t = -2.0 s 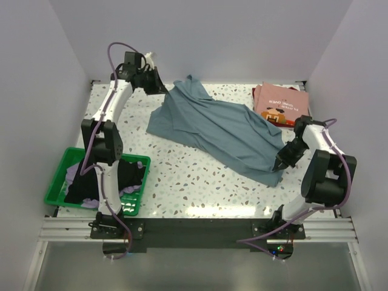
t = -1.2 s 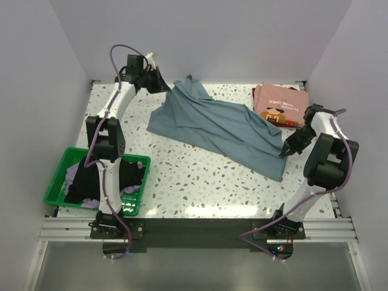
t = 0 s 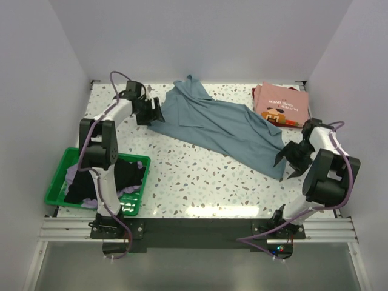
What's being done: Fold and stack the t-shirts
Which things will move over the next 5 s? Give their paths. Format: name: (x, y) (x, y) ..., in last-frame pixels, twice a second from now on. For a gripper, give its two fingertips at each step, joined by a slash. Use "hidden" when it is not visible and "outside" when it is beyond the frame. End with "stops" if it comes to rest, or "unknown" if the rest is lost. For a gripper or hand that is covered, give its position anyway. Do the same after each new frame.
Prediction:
blue-grey t-shirt: (219, 127) (219, 127) (219, 127) (218, 129) (215, 132) (211, 133) (206, 135) (202, 138) stops
robot's left gripper: (152, 124)/(164, 121) (146, 129)/(158, 126) (156, 130)/(158, 129) (151, 130)/(151, 130) (145, 133)/(145, 133) (140, 136)/(140, 136) (133, 136)/(133, 136) (126, 138)/(129, 137) (137, 125)/(146, 124) (152, 134)/(158, 133) (154, 138)/(159, 137)
robot's right gripper: (275, 166)/(287, 178) (275, 176)/(286, 185) (278, 178)/(280, 180) (280, 179)/(280, 179) (279, 181)/(282, 184) (266, 164)/(276, 170) (253, 174)/(262, 179) (247, 182)/(256, 187) (248, 168)/(257, 173) (248, 163)/(257, 168) (248, 163)/(257, 169)

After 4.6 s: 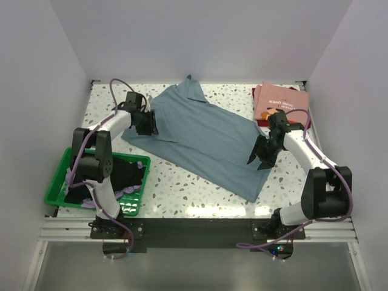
blue-grey t-shirt: (201, 138) (201, 138) (201, 138) (201, 138) (201, 138) (201, 138) (201, 138) (200, 140) (202, 144) (207, 148) (210, 150)
robot's left gripper: (152, 134)/(158, 133) (154, 138)/(159, 137) (158, 136)/(158, 136) (173, 121)/(173, 121) (182, 125)/(182, 125) (182, 117)/(194, 114) (147, 126)/(159, 121) (145, 128)/(157, 124) (144, 132)/(156, 128) (152, 134)/(164, 131) (157, 106)/(170, 104)
robot's right gripper: (248, 163)/(257, 168) (248, 163)/(257, 169) (248, 166)/(257, 171) (248, 166)/(257, 172) (248, 167)/(257, 173) (248, 163)/(257, 169) (244, 160)/(253, 165) (243, 166)/(251, 171) (243, 174)/(252, 179) (253, 180)/(263, 186) (265, 159)/(276, 164)

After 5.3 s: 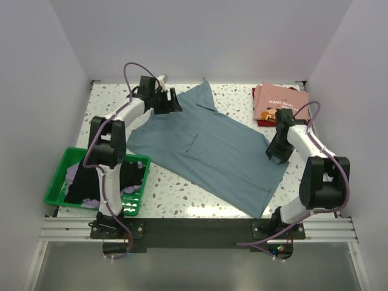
robot's left gripper: (170, 112)/(182, 110) (172, 106)/(184, 104) (176, 108)/(188, 106) (184, 108)/(195, 107) (193, 106)/(204, 105) (195, 100)/(206, 99) (199, 100)/(207, 100) (197, 103)/(205, 103) (199, 104)/(202, 104) (199, 104)/(199, 104) (194, 99)/(194, 99)
robot's right gripper: (271, 159)/(279, 163) (271, 162)/(277, 165) (275, 161)/(280, 163) (278, 162)/(278, 162) (278, 161)/(278, 161) (276, 165)/(276, 165) (275, 166)/(275, 166) (275, 166)/(275, 166) (275, 166)/(275, 166) (277, 167)/(277, 167) (278, 169)/(278, 169)

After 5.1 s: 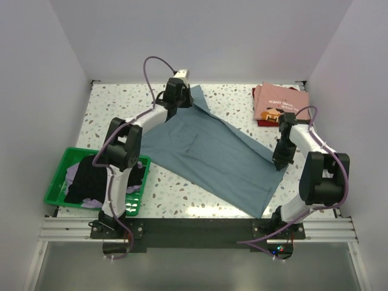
blue-grey t-shirt: (208, 152) (207, 156) (206, 159) (204, 161) (203, 161) (203, 161) (203, 161) (203, 161) (204, 161) (204, 161) (211, 160)
robot's left gripper: (193, 100)/(193, 100) (180, 109)/(180, 109) (168, 117)/(168, 117) (161, 131)/(161, 131) (155, 138)/(165, 140) (165, 111)/(176, 110) (173, 116)/(182, 113) (168, 115)/(176, 111) (166, 116)/(174, 111) (164, 116)/(173, 111) (164, 120)/(174, 115)
robot's right gripper: (279, 170)/(279, 170) (272, 173)/(272, 173) (273, 177)/(273, 177) (273, 184)/(273, 184) (267, 191)/(275, 191) (272, 171)/(281, 177) (276, 168)/(282, 174) (277, 170)/(278, 170) (285, 172)/(285, 172) (286, 175)/(286, 175) (295, 164)/(295, 164)

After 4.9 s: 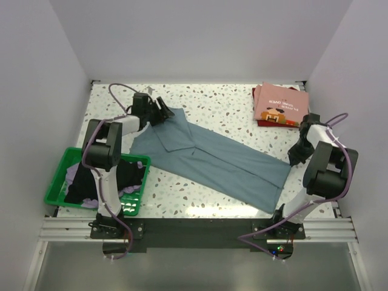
blue-grey t-shirt: (209, 161) (224, 158) (226, 158) (227, 158) (227, 159) (227, 159) (227, 159) (228, 160) stops
robot's left gripper: (164, 120)/(174, 114) (160, 119)/(171, 115) (157, 128)/(169, 125) (157, 127)/(168, 125) (152, 130)/(164, 126) (152, 130)/(164, 127) (157, 123)/(168, 122) (168, 124)/(174, 123) (171, 126)/(176, 125) (174, 126)/(174, 126) (174, 124)/(174, 124)
robot's right gripper: (293, 166)/(293, 166) (309, 161)/(309, 161) (313, 152)/(322, 159) (220, 145)/(230, 146) (180, 153)/(187, 152) (184, 152)/(189, 151) (190, 153)/(191, 153) (194, 153)/(194, 153) (194, 153)/(194, 153) (194, 153)/(194, 153) (199, 151)/(199, 151)

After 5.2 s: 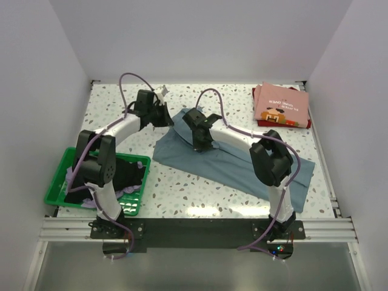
blue-grey t-shirt: (231, 160) (231, 161) (230, 162) (230, 163) (230, 163) (229, 165) (229, 165) (229, 163) (230, 154) (226, 142) (226, 142)
robot's left gripper: (173, 124)/(173, 124) (168, 139)/(168, 139) (166, 149)/(166, 149) (165, 151)/(165, 151) (165, 152)/(165, 152) (162, 159)/(163, 159) (160, 151)/(170, 152) (175, 149)/(183, 147) (184, 129)/(191, 127) (184, 109)/(192, 107) (180, 111)/(189, 110)
robot's right gripper: (200, 151)/(200, 151) (204, 156)/(204, 156) (205, 161)/(205, 161) (205, 161)/(205, 161) (204, 165)/(204, 165) (203, 170)/(203, 170) (203, 170)/(213, 167) (228, 153)/(238, 153) (236, 151)/(245, 153) (239, 146)/(248, 148) (244, 161)/(253, 163)

